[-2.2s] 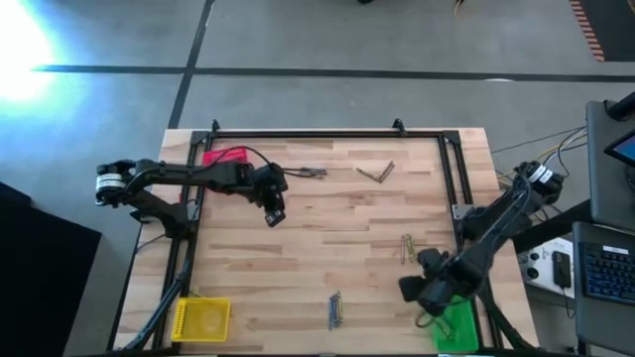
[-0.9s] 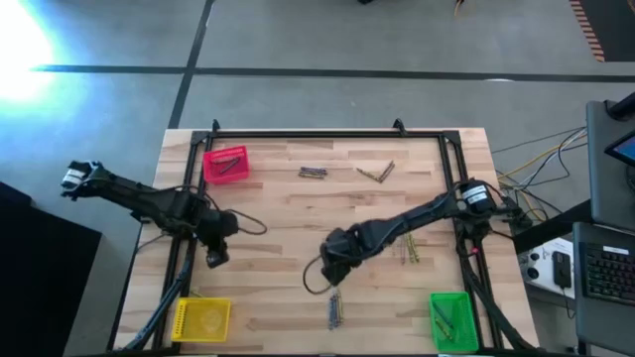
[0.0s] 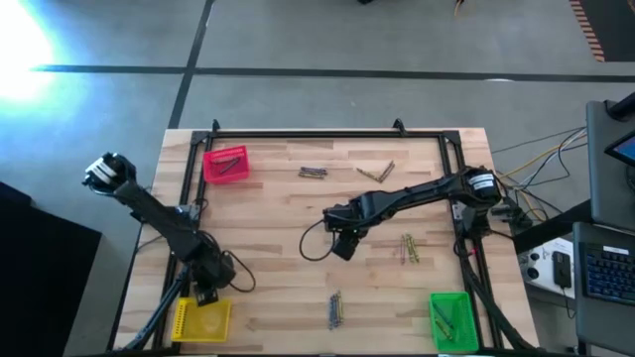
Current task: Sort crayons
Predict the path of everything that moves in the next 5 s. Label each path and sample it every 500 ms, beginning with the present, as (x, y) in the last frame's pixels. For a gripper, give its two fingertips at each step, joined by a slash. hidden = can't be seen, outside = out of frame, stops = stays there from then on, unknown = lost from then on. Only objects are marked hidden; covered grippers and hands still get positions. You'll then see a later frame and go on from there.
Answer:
yellow crayon: hidden hidden hidden (195, 295) (197, 295) (200, 294) (202, 294) hidden hidden hidden (212, 321)
robot's left gripper: (203, 287)/(204, 292) (197, 295)/(198, 300) (206, 288)/(207, 293) (212, 279)/(213, 283) (219, 264)/(219, 279) (220, 265)/(220, 268) (220, 290)/(220, 290) (208, 317)/(208, 317) (208, 312)/(210, 320) (263, 259)/(267, 270) (282, 211)/(287, 219)
robot's right gripper: (348, 238)/(351, 232) (354, 237)/(358, 231) (354, 236)/(358, 230) (353, 232)/(356, 227) (352, 234)/(356, 229) (351, 234)/(354, 230) (347, 234)/(349, 231) (346, 237)/(348, 233) (348, 238)/(351, 232) (354, 233)/(358, 223) (376, 193)/(381, 185)

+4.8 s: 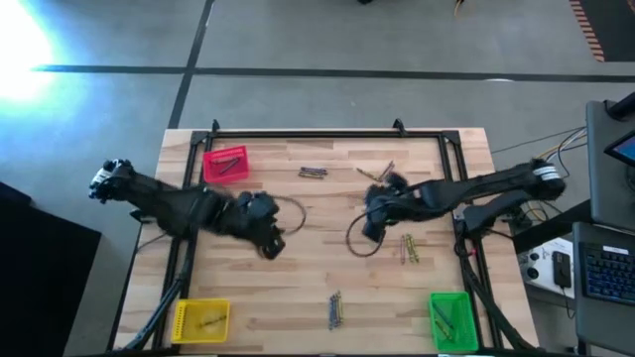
brown crayon: (387, 173) hidden (387, 173) (387, 173) (387, 173) (388, 174) (391, 176) (397, 181) (407, 180) (407, 179) hidden
robot's left gripper: (276, 222)/(283, 230) (299, 194)/(303, 200) (283, 164)/(288, 169) (277, 167)/(280, 172) (274, 163)/(278, 168) (275, 165)/(279, 170) (275, 167)/(279, 172) (276, 169)/(280, 174) stops
robot's right gripper: (364, 210)/(369, 200) (383, 179)/(390, 176) (374, 168)/(381, 168) (364, 166)/(370, 165) (379, 167)/(385, 167) (384, 171)/(389, 171) (390, 181)/(392, 181) (387, 172)/(388, 172) (409, 176)/(411, 175) (412, 182)/(415, 181) (401, 181)/(411, 180)

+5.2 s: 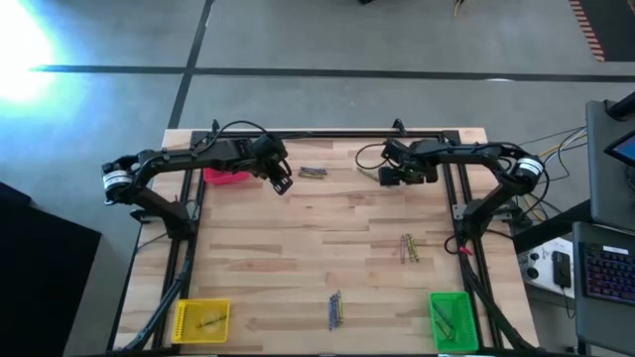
robot's left gripper: (281, 170)/(285, 175) (296, 175)/(299, 180) (323, 152)/(321, 157) (327, 163)/(326, 167) (328, 172)/(328, 176) (318, 176)/(320, 180) (312, 177)/(315, 181) (302, 185)/(305, 189) (301, 184)/(303, 188) (301, 174)/(302, 180) (308, 163)/(308, 171)
robot's right gripper: (397, 180)/(407, 179) (353, 179)/(356, 179) (399, 196)/(391, 188) (460, 221)/(444, 217) (467, 220)/(450, 216) (401, 158)/(409, 157) (394, 165)/(401, 167) (387, 168)/(394, 169) (390, 169)/(391, 169) (368, 156)/(368, 156) (345, 153)/(345, 153)

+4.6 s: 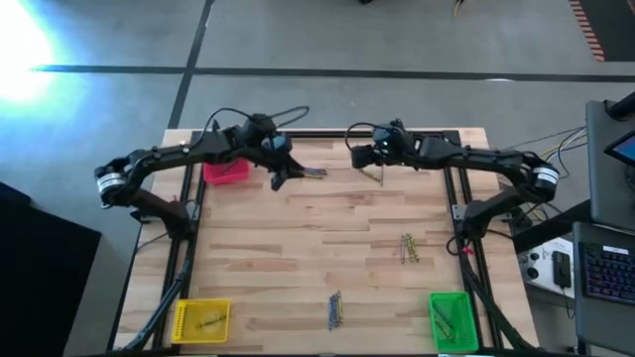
brown crayon: hidden hidden (340, 158) (346, 159) (350, 158) (358, 157) (376, 159) (371, 168) (361, 178) (323, 191) (249, 253)
robot's left gripper: (303, 170)/(303, 175) (307, 163)/(308, 173) (313, 157)/(313, 168) (308, 167)/(309, 174) (319, 171)/(320, 179) (350, 174)/(351, 181) (382, 164)/(382, 169) (385, 176)/(385, 176) (361, 190)/(361, 190) (320, 202)/(320, 202) (239, 269)/(239, 269)
robot's right gripper: (359, 152)/(359, 152) (345, 153)/(345, 153) (340, 154)/(340, 154) (343, 151)/(343, 151) (348, 150)/(348, 150) (357, 147)/(357, 147) (375, 156)/(375, 156) (376, 160)/(377, 160) (375, 162)/(378, 160) (378, 165)/(382, 163) (372, 188)/(376, 185)

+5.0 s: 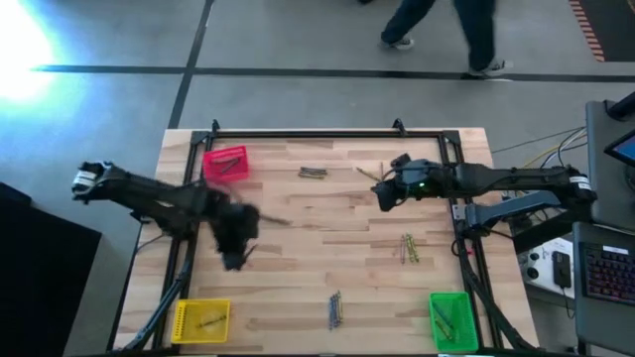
brown crayon: (249, 253) (214, 304) (210, 329) stops
robot's left gripper: (239, 269)/(239, 269) (199, 320)/(199, 321) (193, 318)/(196, 327) (223, 304)/(225, 311) (280, 252)/(282, 259) (291, 265)/(295, 269) (290, 281)/(291, 286) stops
robot's right gripper: (372, 188)/(376, 185) (357, 202)/(361, 198) (355, 204)/(360, 200) (359, 189)/(365, 186) (356, 225)/(361, 222) (349, 234)/(353, 230) (339, 247)/(344, 246) (330, 285)/(336, 284) (326, 307)/(332, 306) (331, 314)/(337, 313) (333, 309)/(339, 308)

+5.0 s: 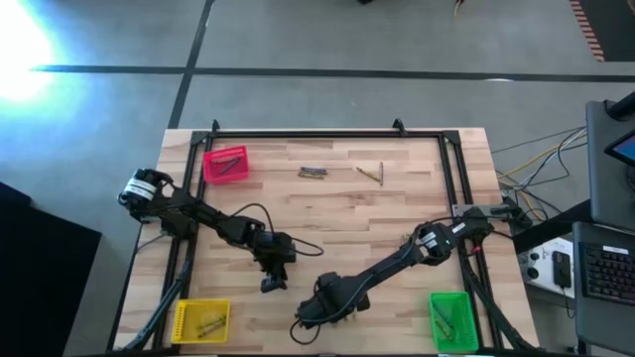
yellow crayon: (352, 305) (367, 301) (377, 299) (385, 296) (390, 293) stops
brown crayon: (342, 307) (342, 307) (342, 307) (342, 307) (342, 307) (342, 307) (342, 307) (342, 307) (344, 307) (346, 305) (354, 302)
blue crayon: (331, 312) (332, 311) (332, 309) (331, 305) hidden hidden hidden (330, 297) stops
robot's left gripper: (286, 281)/(286, 288) (287, 279)/(287, 287) (291, 276)/(290, 284) (297, 262)/(297, 270) (297, 261)/(297, 269) (297, 261)/(297, 270) (293, 261)/(293, 270) (292, 249)/(292, 258) (289, 243)/(290, 252) (281, 244)/(281, 252) (276, 245)/(277, 253)
robot's right gripper: (333, 309)/(339, 308) (334, 307)/(339, 305) (333, 307)/(338, 305) (331, 298)/(333, 297) (333, 291)/(334, 290) (335, 288)/(336, 288) (337, 287)/(338, 286) (336, 282)/(338, 281) (329, 288)/(339, 282) (337, 285)/(341, 283) (336, 278)/(336, 277)

